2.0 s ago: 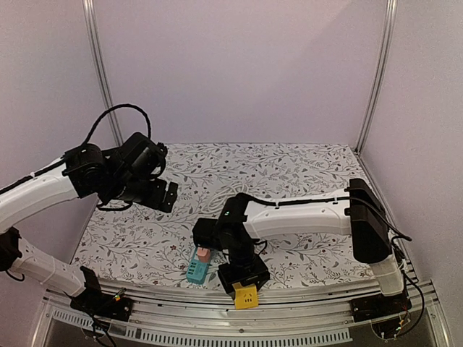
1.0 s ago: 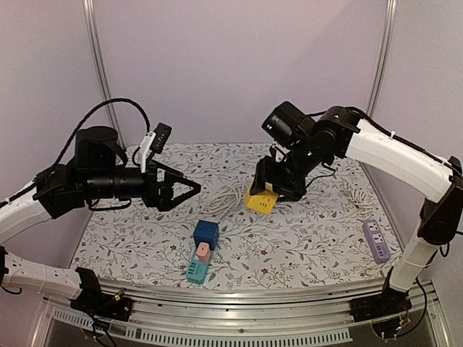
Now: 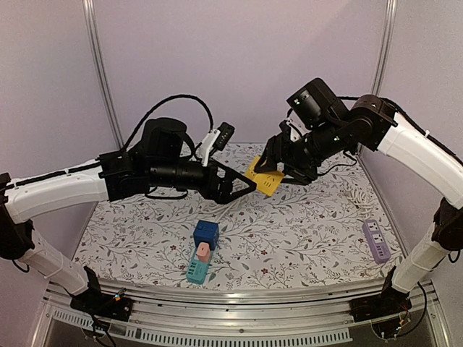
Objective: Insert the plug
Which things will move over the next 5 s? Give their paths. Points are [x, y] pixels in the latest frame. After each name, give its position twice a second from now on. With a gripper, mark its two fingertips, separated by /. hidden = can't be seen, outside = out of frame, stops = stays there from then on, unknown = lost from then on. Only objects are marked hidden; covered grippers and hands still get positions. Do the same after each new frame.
yellow cube plug adapter: [264, 176] [265, 176] [266, 176] [267, 176] [267, 176] [267, 179] [255, 185] [231, 183] [210, 187] [205, 191] [206, 195]
robot's left gripper: [237, 176]/[255, 187] [246, 162]/[266, 178] [253, 165]/[269, 182] [254, 167]/[268, 183] [256, 170]/[269, 182] [255, 173]/[268, 185] [249, 178]/[263, 188] [218, 175]/[234, 182] [195, 184]/[213, 189] [191, 188]/[209, 194] [193, 191]/[211, 197]
robot's right gripper: [257, 169]/[277, 179] [257, 169]/[278, 179] [257, 170]/[277, 180] [257, 170]/[277, 179] [257, 170]/[278, 179] [251, 161]/[281, 176] [263, 146]/[293, 163] [331, 160]/[358, 174] [358, 201]/[382, 214] [363, 226]/[386, 239] [364, 226]/[386, 239]

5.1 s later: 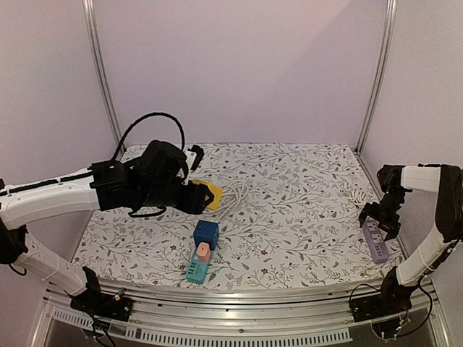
yellow cube plug adapter: [206, 195] [206, 195] [206, 195] [203, 197] [196, 194] [190, 195] [195, 199] [203, 208] [218, 210] [233, 209] [244, 212]
purple power strip: [375, 241] [365, 240] [359, 239] [350, 241] [307, 240] [277, 241] [260, 247] [249, 250] stops
robot's left gripper: [193, 191]/[211, 197] [193, 192]/[212, 198] [193, 192]/[212, 197] [189, 195]/[208, 199] [183, 192]/[202, 196] [175, 194]/[194, 197] [180, 198]/[199, 200] [190, 210]/[209, 212] [207, 201]/[226, 198] [224, 208]/[242, 203] [233, 212]/[252, 209]
robot's right gripper: [362, 226]/[385, 239] [359, 229]/[373, 237] [353, 230]/[367, 238] [344, 233]/[356, 238] [299, 233]/[313, 233] [267, 235]/[281, 236] [249, 242]/[264, 244] [240, 243]/[259, 247] [240, 232]/[262, 237] [269, 195]/[296, 203] [304, 191]/[327, 204]

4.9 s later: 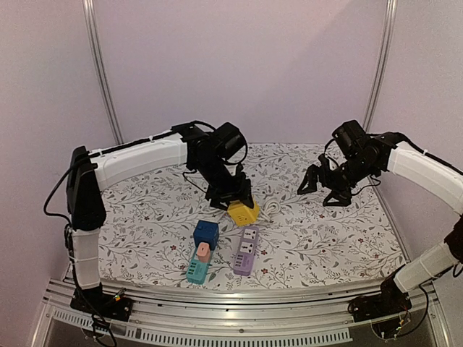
yellow cube plug adapter: [243, 211] [244, 216] [243, 220] [243, 223] [245, 224] [248, 225] [250, 225] [252, 226] [251, 226] [252, 228] [253, 229]
robot's left gripper: [232, 210]/[251, 206] [236, 215]/[255, 213] [234, 219]/[253, 219] [234, 221]/[253, 221] [235, 222]/[253, 223] [239, 223]/[258, 224] [241, 224]/[260, 226] [241, 223]/[261, 226] [241, 223]/[260, 227] [242, 224]/[261, 229] [244, 225]/[264, 231]
robot's right gripper: [299, 192]/[323, 204] [308, 192]/[332, 201] [310, 195]/[334, 204] [311, 196]/[336, 204] [312, 198]/[337, 207] [313, 202]/[338, 211] [313, 205]/[338, 214] [314, 206]/[338, 214] [314, 207]/[339, 216] [316, 212]/[340, 220] [317, 217]/[342, 226]

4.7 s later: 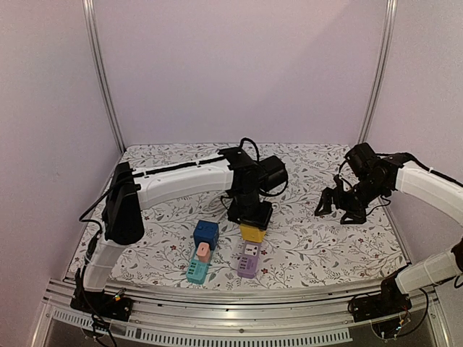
yellow cube plug adapter: [253, 228] [254, 229] [255, 230] [255, 232] [254, 233] [255, 234] [251, 231] [241, 222] stops
purple power strip: [250, 253] [250, 253] [250, 253] [248, 254] [247, 254] [247, 254] [243, 251] [233, 241] stops
robot's left gripper: [243, 225]/[263, 230] [244, 226]/[264, 232] [246, 227]/[265, 232] [245, 228]/[264, 234] [244, 228]/[263, 235] [243, 229]/[261, 237] [239, 225]/[257, 233] [229, 216]/[247, 224] [222, 213]/[248, 225] [222, 192]/[252, 202] [195, 137]/[230, 145]
robot's right gripper: [316, 214]/[341, 222] [317, 219]/[342, 227] [317, 220]/[342, 228] [317, 219]/[342, 228] [317, 220]/[342, 228] [318, 220]/[342, 227] [318, 220]/[343, 227] [318, 222]/[343, 228] [316, 215]/[341, 221] [314, 206]/[339, 212] [308, 171]/[332, 178]

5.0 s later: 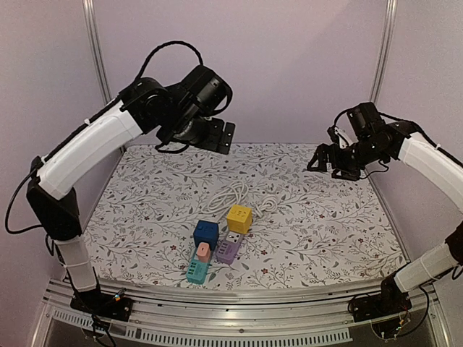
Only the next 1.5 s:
robot's left gripper: [190, 134]/[226, 142] [145, 132]/[179, 140] [104, 139]/[139, 143] [103, 138]/[138, 142]
robot's right gripper: [308, 169]/[332, 176] [327, 124]/[348, 137] [352, 112]/[370, 135] [352, 113]/[369, 139]

